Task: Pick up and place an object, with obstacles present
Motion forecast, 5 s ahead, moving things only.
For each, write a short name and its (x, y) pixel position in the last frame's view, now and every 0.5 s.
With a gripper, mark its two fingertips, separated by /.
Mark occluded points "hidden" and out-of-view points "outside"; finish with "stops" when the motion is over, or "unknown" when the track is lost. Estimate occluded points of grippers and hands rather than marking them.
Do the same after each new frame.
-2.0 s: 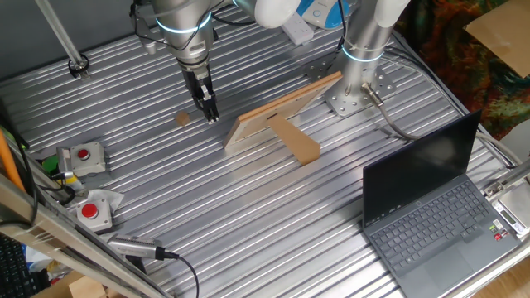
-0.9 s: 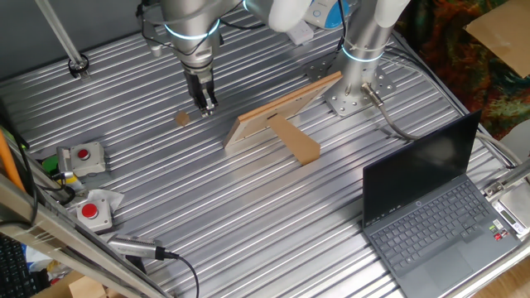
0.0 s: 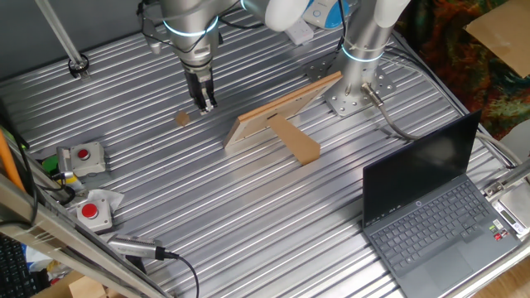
gripper: (203, 112)/(203, 112) (201, 111)/(201, 111) (191, 108)/(191, 108) (184, 107)/(184, 107) (181, 110)/(180, 109) (181, 114)/(174, 106) stops

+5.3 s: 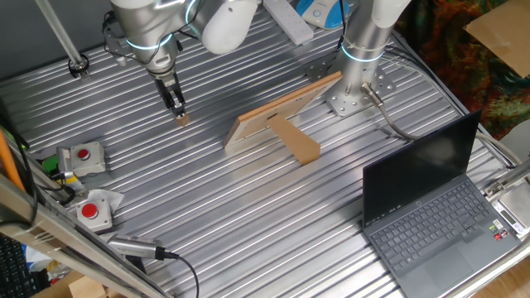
gripper: (178, 116)/(173, 107) (178, 116)/(172, 106) (179, 118)/(171, 103) (178, 116)/(173, 106) (175, 112)/(175, 112) (175, 111)/(175, 111) (175, 113)/(175, 113) stops

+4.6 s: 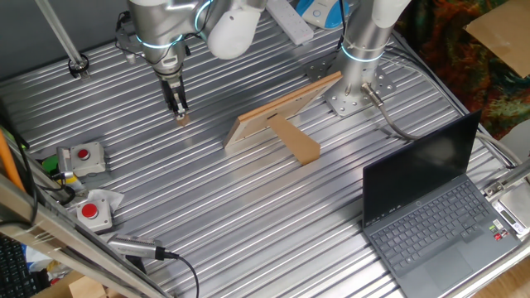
gripper: (178, 117)/(178, 117) (181, 124)/(176, 116) (181, 123)/(176, 114) (181, 121)/(175, 112) (182, 125)/(174, 111) (182, 126)/(174, 112) (180, 125)/(176, 115) (180, 124)/(177, 116) (178, 122)/(175, 114) (174, 118)/(171, 110) (172, 114)/(169, 106)

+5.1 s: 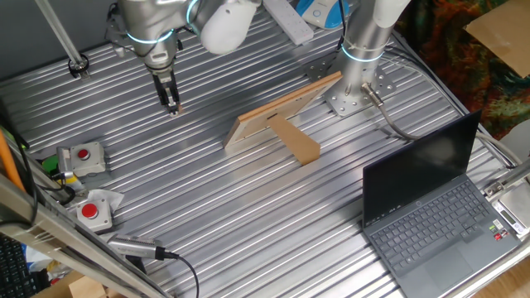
small wooden block: (176, 110) (170, 109) (167, 117) (165, 125) (162, 131) (156, 137) (152, 140) stops
gripper: (171, 113)/(168, 105) (166, 115)/(163, 107) (162, 122)/(160, 113) (160, 129)/(157, 121) (157, 137)/(154, 127) (153, 140)/(151, 130) (148, 146)/(146, 136) stops

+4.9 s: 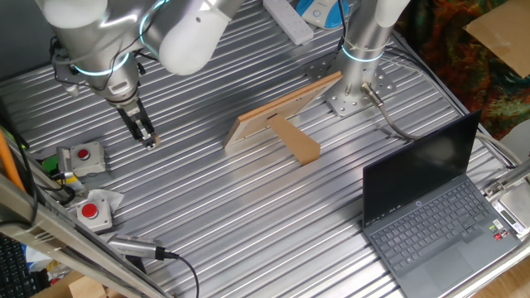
small wooden block: (153, 142) (156, 148) (160, 156) (168, 164) (181, 172) (194, 180) (199, 183) stops
gripper: (150, 146)/(144, 137) (151, 146)/(146, 138) (154, 158)/(149, 149) (163, 167)/(159, 158) (176, 177)/(172, 167) (188, 184)/(185, 174) (195, 188)/(191, 177) stops

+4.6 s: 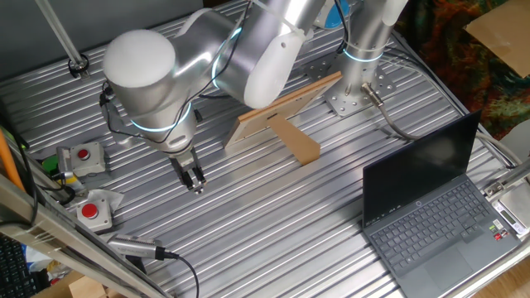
small wooden block: (200, 181) (201, 183) (202, 185) (216, 195) (232, 201) (251, 202) (263, 205) stops
gripper: (196, 187)/(190, 178) (196, 187)/(190, 177) (198, 191)/(192, 180) (208, 202)/(202, 191) (230, 202)/(225, 191) (247, 205)/(242, 193) (254, 208)/(249, 196) stops

